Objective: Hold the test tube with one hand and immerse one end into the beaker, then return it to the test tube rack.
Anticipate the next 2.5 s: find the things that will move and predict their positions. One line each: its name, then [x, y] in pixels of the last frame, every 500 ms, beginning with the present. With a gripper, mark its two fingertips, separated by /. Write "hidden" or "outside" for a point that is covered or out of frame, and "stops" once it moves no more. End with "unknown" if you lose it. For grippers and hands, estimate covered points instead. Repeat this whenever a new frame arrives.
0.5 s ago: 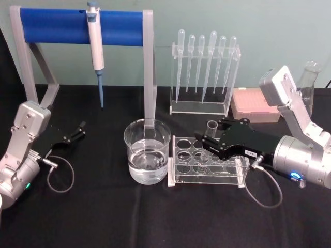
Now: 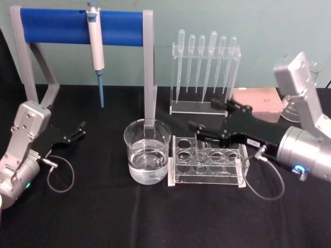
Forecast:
robot's right gripper: [192, 131]/[212, 110] [209, 86]/[241, 70] [231, 89]/[266, 80] [227, 109]/[260, 99] [224, 114]/[255, 102] [224, 113]/[256, 102]

